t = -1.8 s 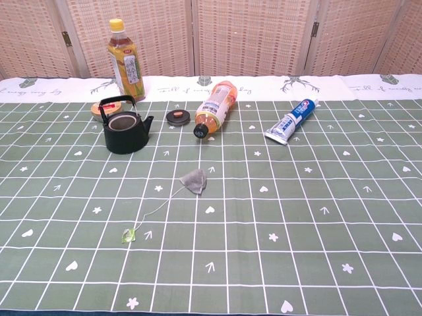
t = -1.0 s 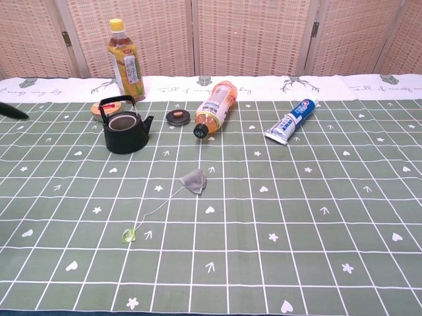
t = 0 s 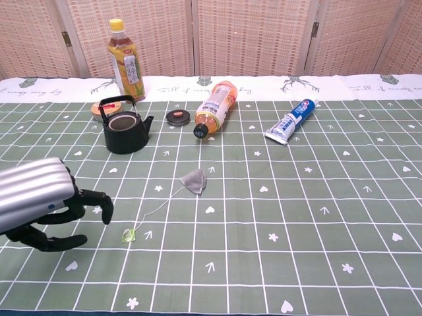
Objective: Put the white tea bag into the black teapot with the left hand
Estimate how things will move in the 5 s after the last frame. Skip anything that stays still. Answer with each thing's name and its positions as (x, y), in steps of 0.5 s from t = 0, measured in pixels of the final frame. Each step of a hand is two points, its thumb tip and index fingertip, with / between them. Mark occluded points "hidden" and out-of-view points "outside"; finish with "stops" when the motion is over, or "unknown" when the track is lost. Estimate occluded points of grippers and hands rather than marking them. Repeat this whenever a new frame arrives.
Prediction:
white tea bag: (194, 181) (194, 181) (194, 181) (194, 181) (194, 181) (194, 180) (194, 181) (194, 181) (194, 181) (145, 174) (109, 160)
left robot hand: (87, 238)/(106, 223) (102, 240)/(121, 226) (116, 242)/(134, 229) (122, 245)/(140, 234) (129, 239)/(142, 232) (131, 234)/(139, 232) (129, 229)/(131, 229) (125, 223)/(127, 222) (105, 193)/(108, 192) (96, 128)/(98, 126) (88, 66)/(90, 64)

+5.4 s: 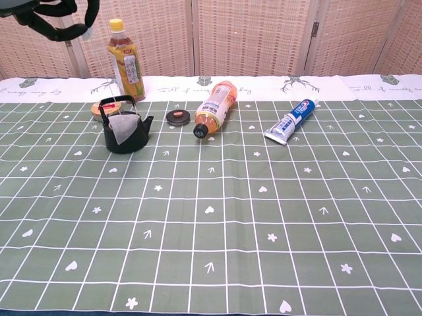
white tea bag: (123, 126) (122, 121) stops
left robot hand: (87, 27)/(88, 25) (92, 25)/(94, 23) (99, 34)/(100, 32) (111, 46)/(112, 44) (122, 45)/(124, 43) (130, 39)/(132, 36) (129, 45)/(131, 43) (109, 59)/(114, 54) (75, 86)/(99, 51) (65, 111)/(99, 70) (72, 131)/(107, 104)

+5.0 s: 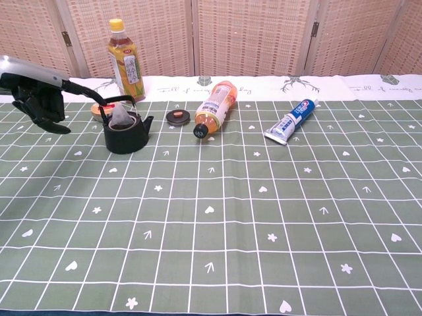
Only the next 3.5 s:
white tea bag: (121, 118) (121, 118) (123, 124) stops
left robot hand: (71, 131)/(106, 104) (88, 128)/(116, 104) (96, 136)/(127, 112) (98, 141)/(127, 117) (98, 149)/(125, 123) (98, 141)/(127, 117) (67, 108)/(102, 76) outside

